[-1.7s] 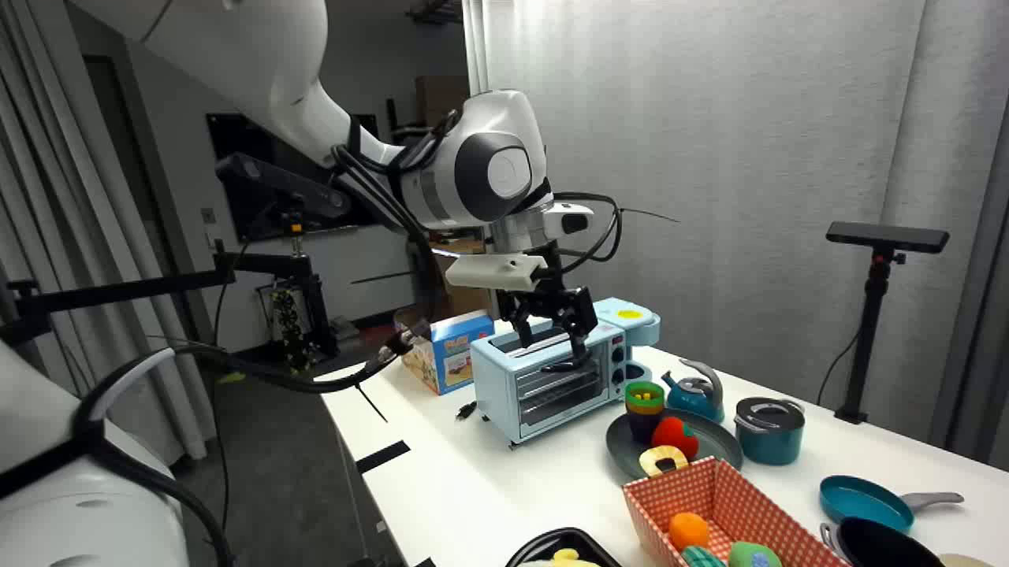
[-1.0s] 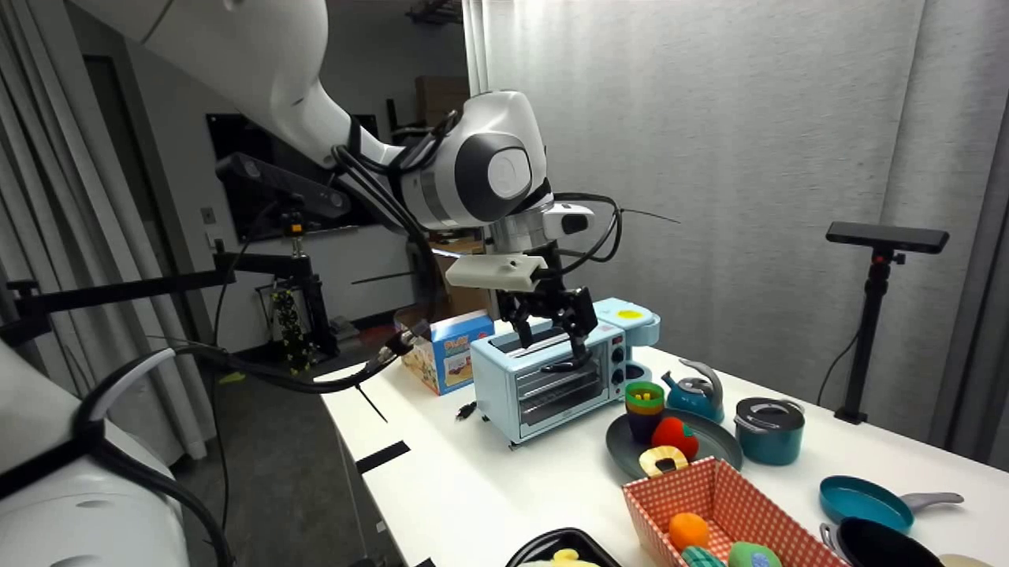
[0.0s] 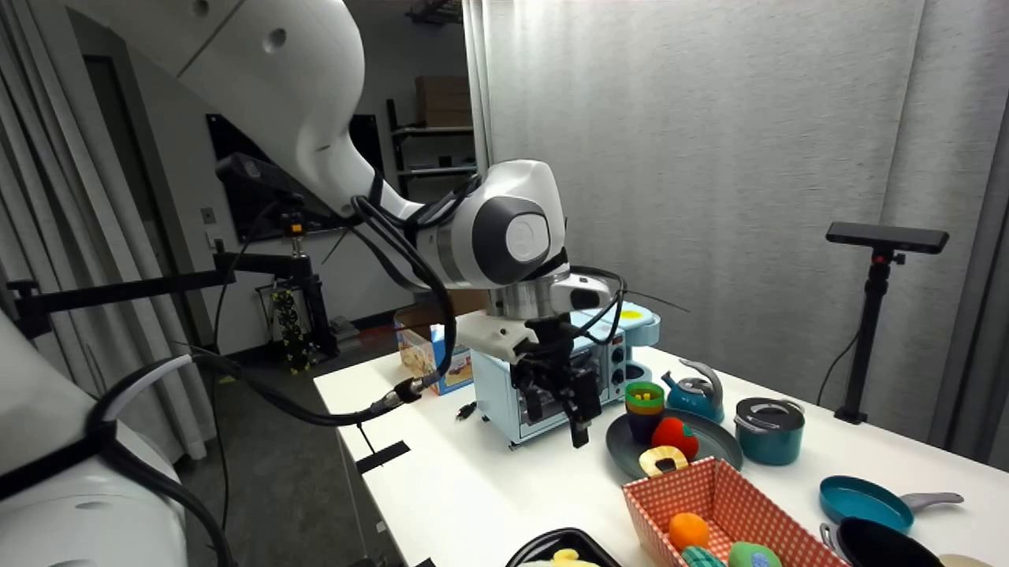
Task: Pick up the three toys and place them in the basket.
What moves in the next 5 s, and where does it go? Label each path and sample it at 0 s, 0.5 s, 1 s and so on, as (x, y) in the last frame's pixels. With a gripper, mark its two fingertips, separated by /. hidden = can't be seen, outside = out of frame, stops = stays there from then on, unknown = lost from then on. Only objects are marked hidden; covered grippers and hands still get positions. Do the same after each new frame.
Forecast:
yellow plush banana: (560, 565) (560, 565) (560, 565) (560, 565) (560, 565) (563, 559) (599, 484) (679, 427) (725, 547) (702, 527) (700, 526)
gripper: (581, 442)/(539, 420) (583, 522)/(552, 486) (589, 562)/(566, 516) outside/(563, 540) outside/(558, 547) (581, 564)/(577, 552) (606, 468)/(606, 467) (690, 395)/(689, 394) (734, 455)/(714, 446) (729, 478)/(687, 457) (657, 508)/(627, 477)

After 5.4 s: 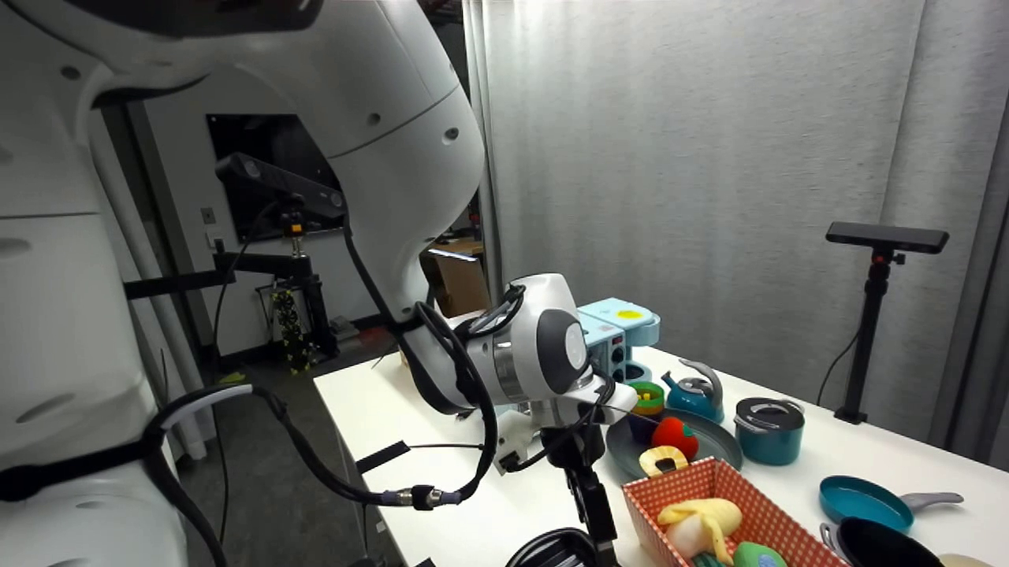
gripper: (608, 560)/(589, 520) outside/(587, 553) outside outside outside outside (597, 516)/(594, 509) (657, 469)/(651, 465) (731, 496)/(714, 486) (747, 509)/(706, 486) (710, 521)/(673, 492)

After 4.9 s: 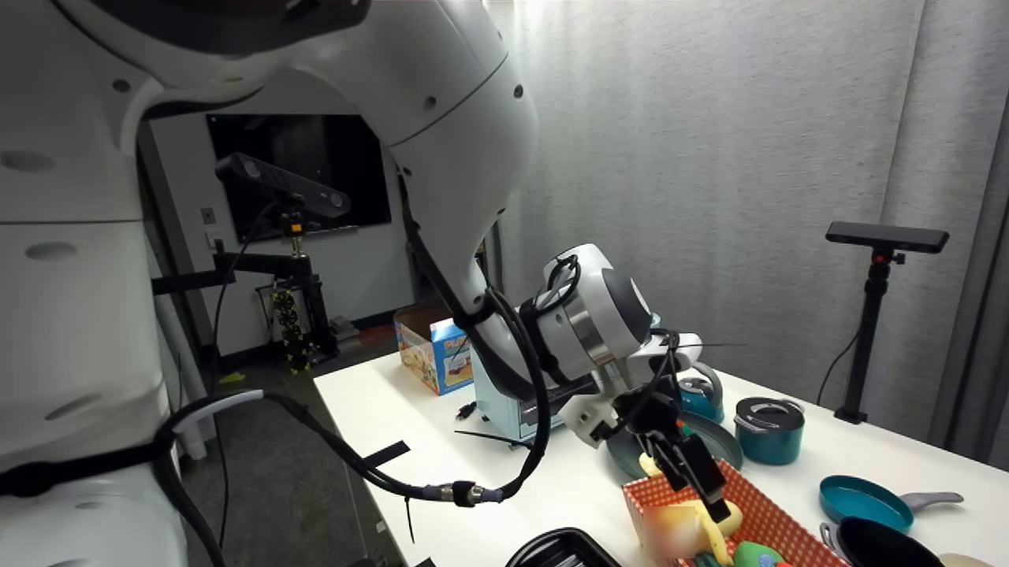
purple plush fruit: hidden hidden hidden hidden hidden hidden (623, 501) (691, 439) (746, 477) (743, 543) (743, 543)
gripper: (721, 515)/(683, 488) outside/(627, 532) outside outside outside outside (634, 501)/(624, 494) (701, 429)/(688, 428) (764, 468)/(735, 465) (771, 471)/(720, 466) (715, 467)/(675, 453)

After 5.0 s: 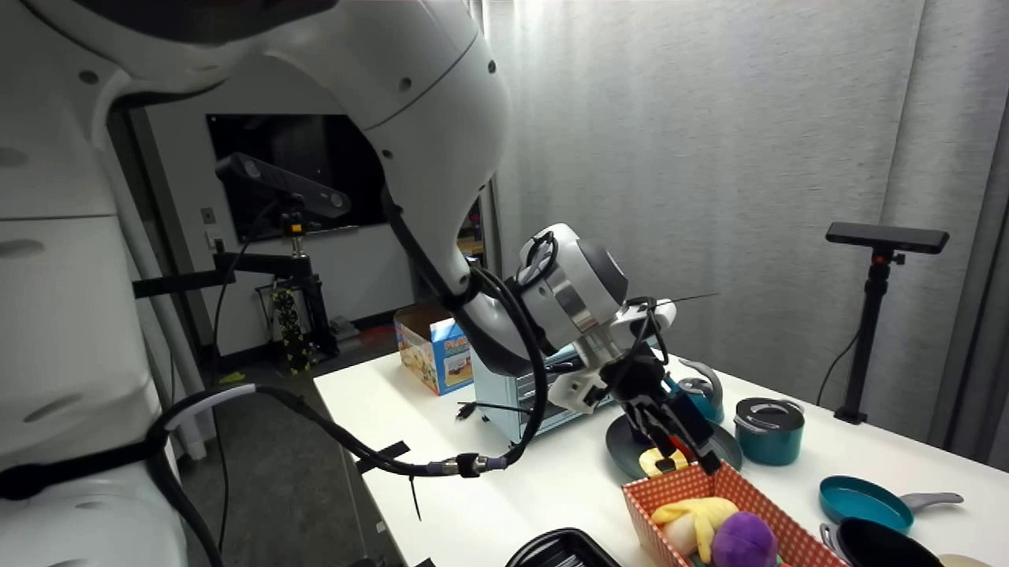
orange plush fruit: hidden hidden hidden hidden hidden hidden hidden (620, 526) (683, 457) (731, 462) (734, 483)
gripper: (715, 467)/(675, 453) (635, 504)/(606, 475) (593, 565)/(571, 523) outside/(568, 554) outside outside outside (615, 534)/(609, 526) (694, 437)/(686, 435) (746, 459)/(726, 455) (764, 470)/(717, 460)

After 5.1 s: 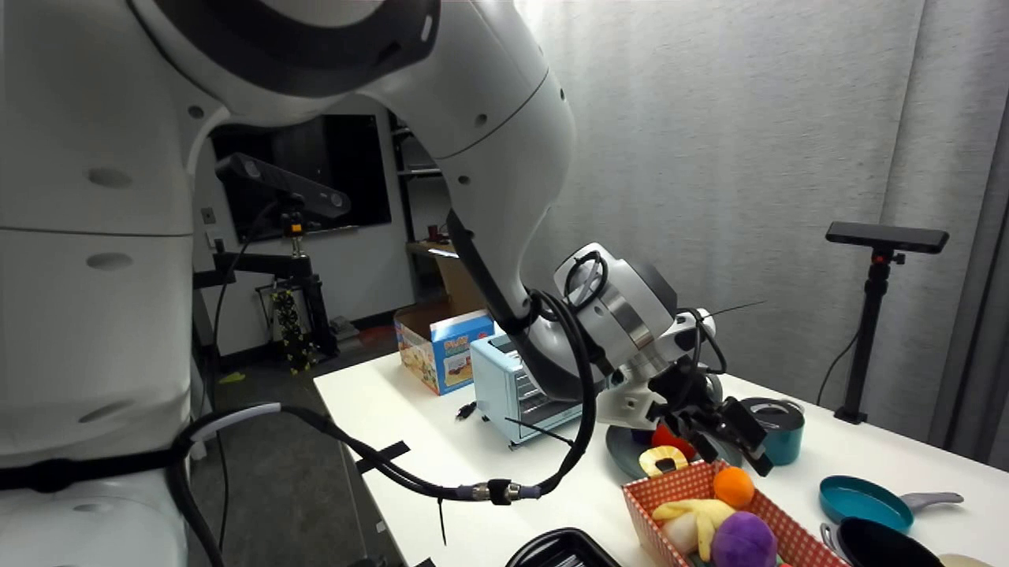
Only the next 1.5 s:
orange plush fruit: (733, 487) (711, 501) stops
gripper: (764, 469)/(715, 459) (747, 469)/(700, 456) (693, 468)/(650, 451) (694, 469)/(651, 451)

